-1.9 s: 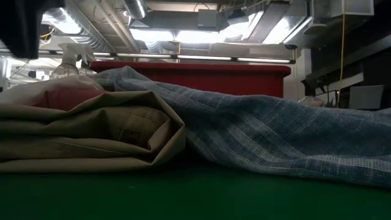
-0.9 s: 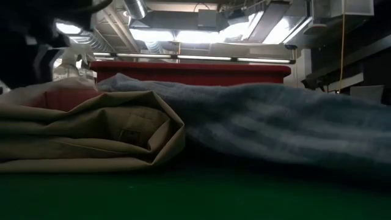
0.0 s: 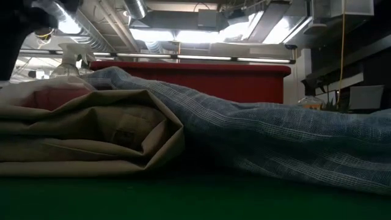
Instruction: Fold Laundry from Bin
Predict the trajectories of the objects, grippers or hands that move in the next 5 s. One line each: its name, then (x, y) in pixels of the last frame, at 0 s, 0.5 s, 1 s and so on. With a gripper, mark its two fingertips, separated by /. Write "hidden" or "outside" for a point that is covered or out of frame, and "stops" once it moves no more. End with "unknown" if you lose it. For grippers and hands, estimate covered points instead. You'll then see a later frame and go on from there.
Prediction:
left gripper: (0, 90)/(6, 89) (107, 50)/(114, 50) (183, 43)/(189, 41) (203, 51)/(209, 47) (202, 50)/(209, 46) (202, 50)/(209, 46) (202, 50)/(209, 46) (203, 51)/(210, 48) (207, 61)/(215, 57) (210, 71)/(220, 67) (211, 72)/(221, 67)

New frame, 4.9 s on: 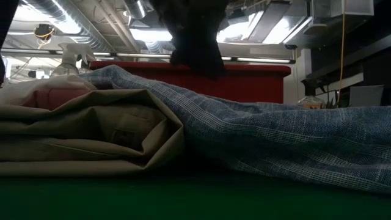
blue striped shirt: (275, 136) (275, 136) (275, 136) (275, 136) (275, 136) (277, 134) (285, 125) (293, 117) (297, 110) stops
left gripper: (213, 79)/(224, 75) (205, 46)/(212, 37) (204, 46)/(210, 37) (203, 46)/(209, 38) (203, 46)/(209, 38) (204, 48)/(211, 39) (213, 58)/(220, 50) (221, 69)/(230, 60) (245, 94)/(257, 86) (254, 109)/(272, 103) (254, 110)/(270, 105)
right gripper: outside (312, 56)/(324, 48) (306, 86)/(316, 82) (299, 116)/(309, 116) (304, 117)/(312, 117) (308, 117)/(314, 117) outside outside outside outside outside

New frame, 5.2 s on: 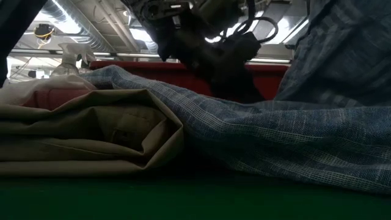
blue striped shirt: (298, 110) (293, 112) (290, 118) (286, 124) (283, 128) stops
left gripper: (255, 111)/(268, 107) (255, 59)/(261, 56) (262, 54)/(269, 47) (269, 50)/(277, 38) (285, 36)/(296, 13) (258, 10)/(269, 3) (226, 62)/(236, 54) (206, 90)/(221, 84) (188, 106)/(200, 103) (167, 107)/(176, 105) (134, 101)/(141, 100)

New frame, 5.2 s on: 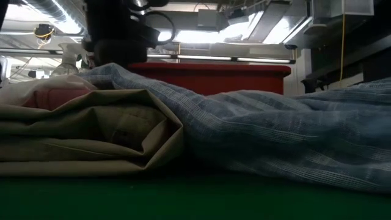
left gripper: (118, 98)/(125, 97) (115, 98)/(122, 97) (112, 97)/(119, 96) (108, 95)/(116, 94) (106, 94)/(114, 93) (106, 93)/(114, 92) (107, 93)/(114, 92) (108, 93)/(115, 92) (108, 93)/(115, 92) (130, 88)/(139, 87) (167, 81)/(177, 77)

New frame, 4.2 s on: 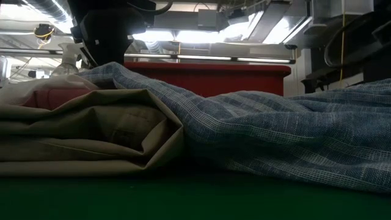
blue striped shirt: (280, 130) (280, 130) (280, 130) (280, 130) (280, 130) (280, 130) (275, 126) (266, 115) (264, 117) (264, 122) (264, 122)
left gripper: (108, 93)/(115, 92) (145, 85)/(154, 83) (182, 78)/(192, 74) (204, 76)/(218, 72) (166, 101)/(191, 101) (178, 105)/(187, 105) (180, 79)/(186, 78) (114, 52)/(122, 50) (73, 48)/(83, 47) (38, 50)/(50, 49) (118, 44)/(133, 44)

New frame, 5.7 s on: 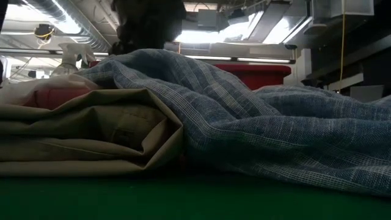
blue striped shirt: (264, 122) (265, 124) (263, 123) (250, 109) (247, 102) (251, 105) (257, 110) (255, 109) (255, 109) (257, 110) (259, 112)
left gripper: (128, 79)/(154, 78) (134, 88)/(149, 88) (124, 76)/(133, 76) (73, 53)/(80, 53) (16, 34)/(23, 34) (3, 42)/(9, 41) (0, 56)/(6, 54) (33, 44)/(39, 44) (77, 57)/(84, 57) (88, 68)/(97, 68) (82, 73)/(93, 72)

